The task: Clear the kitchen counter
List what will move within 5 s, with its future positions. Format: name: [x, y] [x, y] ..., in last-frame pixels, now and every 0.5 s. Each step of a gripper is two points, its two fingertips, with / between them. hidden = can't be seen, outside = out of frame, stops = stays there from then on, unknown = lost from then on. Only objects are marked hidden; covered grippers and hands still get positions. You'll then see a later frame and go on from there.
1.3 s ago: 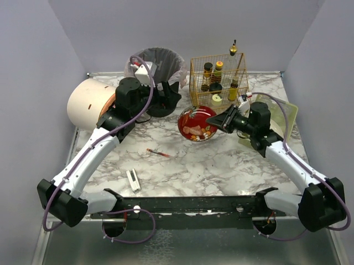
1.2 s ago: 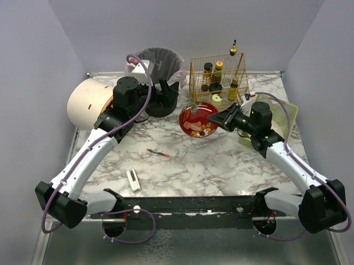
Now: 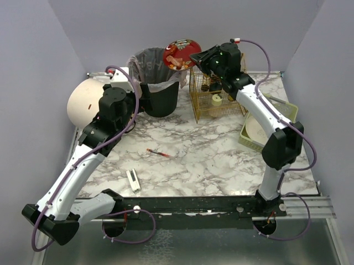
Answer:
red floral plate: [182, 55] [170, 53] [159, 50] [167, 53] [215, 83] [263, 112] [266, 126] stops
pink food scraps: [174, 60] [164, 65] hidden hidden hidden hidden hidden hidden hidden hidden hidden
robot's left gripper: [128, 94]/[151, 93] [126, 97]/[149, 97] [126, 99]/[149, 98] [126, 99]/[149, 98] [131, 101]/[153, 101] [135, 102]/[156, 102] [137, 103]/[158, 104] [139, 103]/[160, 104] stops
robot's right gripper: [191, 56]/[192, 58] [177, 52]/[179, 53] [166, 46]/[168, 45] [174, 49]/[176, 48] [249, 65]/[252, 66] [275, 114]/[277, 116] [275, 130]/[276, 132] [273, 130]/[274, 132] [272, 129]/[273, 131] [269, 128]/[272, 134] [266, 125]/[272, 137]

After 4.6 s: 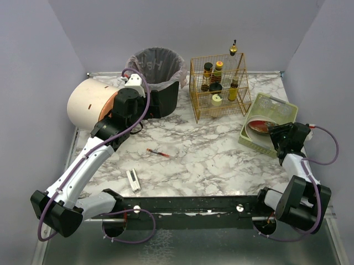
robot's left gripper: [140, 104]/[161, 105] [141, 104]/[162, 105] [142, 104]/[162, 105] [143, 104]/[163, 105] [143, 104]/[163, 105] [143, 104]/[163, 105] [142, 103]/[163, 104] [134, 98]/[156, 99] [117, 96]/[140, 94] [111, 96]/[135, 92] unknown
robot's right gripper: [269, 127]/[272, 135] [265, 124]/[271, 137] [260, 125]/[268, 139] [262, 125]/[272, 140] [265, 122]/[275, 136] [268, 111]/[279, 124] [249, 88]/[265, 91] [224, 94]/[238, 86] [221, 95]/[238, 82] [225, 94]/[243, 81] unknown

